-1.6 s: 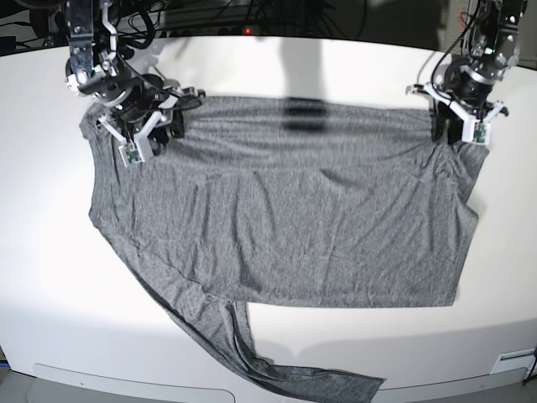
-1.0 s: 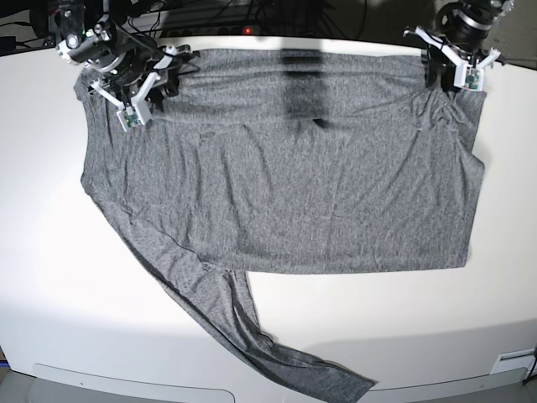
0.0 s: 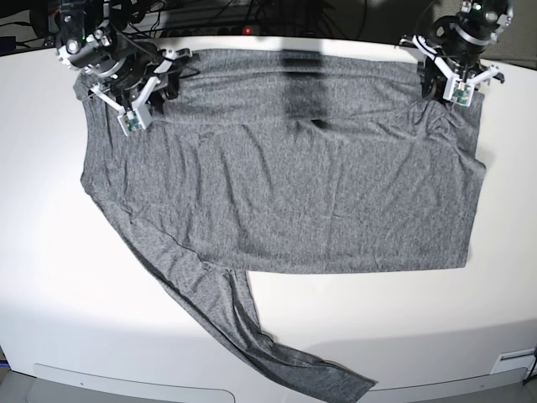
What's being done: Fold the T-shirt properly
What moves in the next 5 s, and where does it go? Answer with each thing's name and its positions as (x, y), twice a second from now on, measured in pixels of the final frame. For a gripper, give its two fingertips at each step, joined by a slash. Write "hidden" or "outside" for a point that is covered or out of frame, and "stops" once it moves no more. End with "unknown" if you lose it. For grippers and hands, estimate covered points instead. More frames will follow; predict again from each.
robot's left gripper: (429, 88)/(417, 82) (429, 100)/(416, 93) (480, 158)/(466, 153) (501, 291)/(487, 290) (475, 327)/(464, 326) (464, 312)/(454, 310) (474, 283)/(453, 283) (458, 259)/(437, 260) (453, 266)/(452, 266) stops
robot's right gripper: (171, 94)/(159, 99) (171, 125)/(158, 132) (172, 143)/(159, 150) (173, 241)/(158, 247) (170, 266)/(154, 272) (170, 260)/(154, 266) (169, 252)/(154, 257) (169, 250)/(153, 255) (169, 251)/(154, 257) (179, 280)/(152, 284) (172, 293)/(148, 294)

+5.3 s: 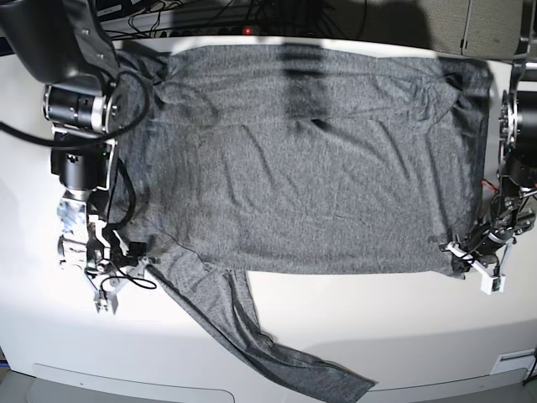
gray long-sleeved T-shirt: (282, 175) (283, 175) (283, 176) (282, 181) (284, 186) (284, 184) (281, 171) (279, 163) (278, 156) (275, 150) (273, 147)
robot's left gripper: (455, 270)/(454, 270) (455, 270)/(454, 270) (455, 270)/(454, 270) (457, 274)/(456, 274) (469, 286)/(468, 286) (456, 260)/(455, 260) (484, 251)/(483, 250) (479, 225)/(478, 224) (500, 209)/(499, 208) (498, 171)/(497, 170) (495, 150)/(494, 149)
robot's right gripper: (144, 275)/(121, 275) (151, 269)/(131, 268) (141, 266)/(140, 266) (134, 287)/(133, 287) (148, 290)/(148, 290) (153, 260)/(152, 260) (136, 237)/(135, 237) (118, 227)/(117, 227) (98, 221)/(96, 222) (102, 191)/(100, 192) (103, 174)/(102, 175)

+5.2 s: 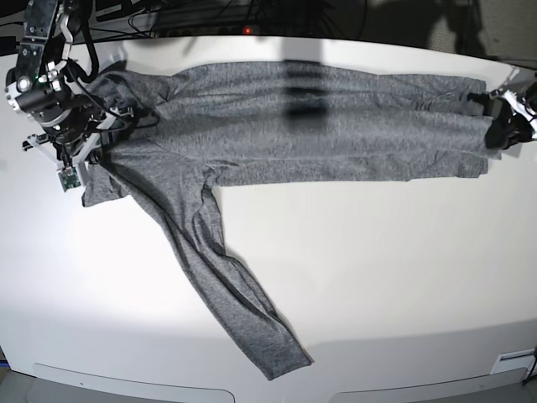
robot's left gripper: (490, 145)/(489, 145) (491, 146)/(490, 146) (491, 146)/(490, 146) (491, 146)/(490, 145) (500, 150)/(486, 143) (515, 222)/(500, 216) (500, 214)/(485, 209) stops
robot's right gripper: (102, 168)/(101, 168) (100, 157)/(99, 158) (103, 153)/(95, 155) (105, 152)/(93, 156) (112, 153)/(88, 162) (129, 259)/(103, 264) (193, 321)/(170, 321) (237, 277)/(216, 284) (238, 270)/(237, 270) (259, 238)/(258, 239) (239, 225)/(239, 225)

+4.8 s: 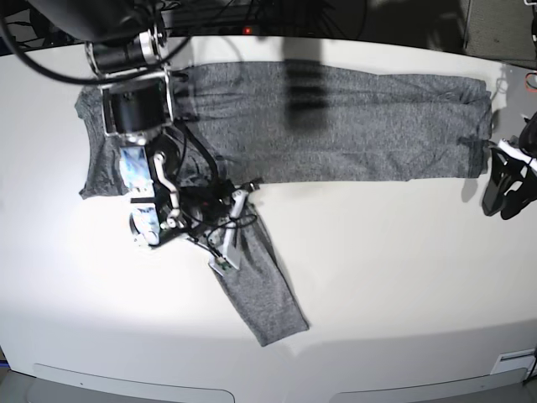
robot's left gripper: (500, 214)/(485, 209) (497, 210)/(482, 204) (498, 210)/(483, 205) (498, 210)/(483, 205) (498, 210)/(483, 205) (498, 210)/(483, 205) (498, 210)/(483, 205) (498, 210)/(483, 205) (498, 210)/(483, 205) (498, 211)/(483, 206) (490, 228)/(475, 224)
robot's right gripper: (247, 217)/(247, 218) (254, 236)/(246, 241) (276, 290)/(265, 296) (288, 309)/(271, 316) (277, 274)/(271, 277) (316, 255)/(315, 255) (340, 213)/(340, 213) (364, 184)/(364, 184) (382, 175)/(378, 181) (385, 214)/(376, 225) (280, 263)/(268, 268)

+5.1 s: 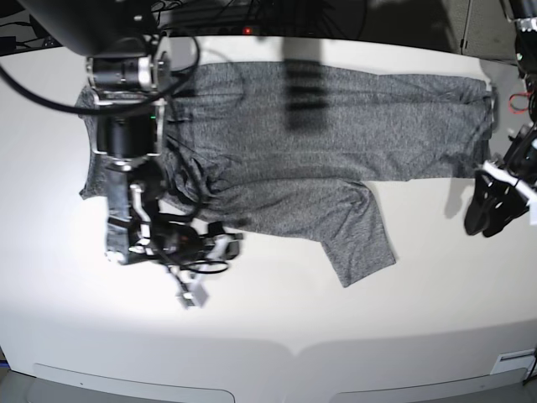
robot's left gripper: (481, 233)/(467, 230) (405, 265)/(388, 257) (397, 264)/(382, 262) (377, 258)/(376, 258) (376, 258)/(375, 258) (376, 258)/(375, 258) (376, 258)/(375, 258) (397, 282)/(396, 282) (425, 271)/(423, 271) (450, 258)/(449, 257) (459, 226)/(458, 226)
robot's right gripper: (250, 259)/(238, 264) (188, 258)/(177, 261) (177, 258)/(166, 261) (174, 252)/(163, 255) (178, 218)/(168, 222) (189, 208)/(179, 216) (178, 243)/(177, 243) (175, 246)/(174, 246) (183, 255)/(182, 255) (188, 215)/(188, 216) (159, 194)/(159, 194)

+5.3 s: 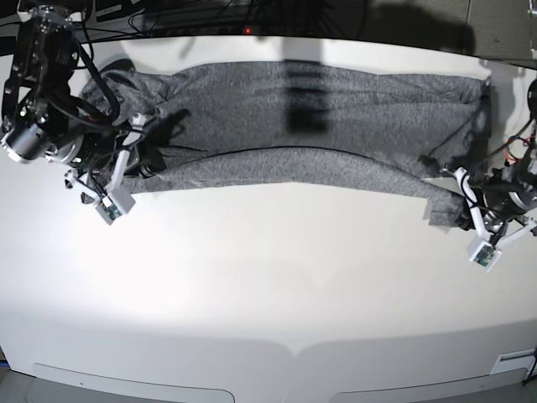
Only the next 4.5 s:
gray long-sleeved T-shirt: (283, 129) (279, 127) (279, 127) (279, 127) (279, 127) (279, 127) (283, 135) (291, 157) (296, 170) (297, 172)
robot's left gripper: (457, 221)/(455, 220) (461, 169)/(459, 168) (455, 130)/(454, 129) (455, 130)/(454, 129) (464, 137)/(453, 129) (426, 140)/(414, 134) (427, 133)/(416, 128) (437, 165)/(426, 161) (438, 163)/(427, 159) (443, 172)/(433, 168)
robot's right gripper: (162, 179)/(162, 180) (159, 148)/(159, 149) (161, 122)/(160, 122) (163, 120)/(159, 124) (167, 120)/(157, 129) (191, 142)/(179, 148) (192, 146)/(182, 150) (187, 162)/(176, 167) (191, 195)/(182, 197) (184, 228)/(173, 232)

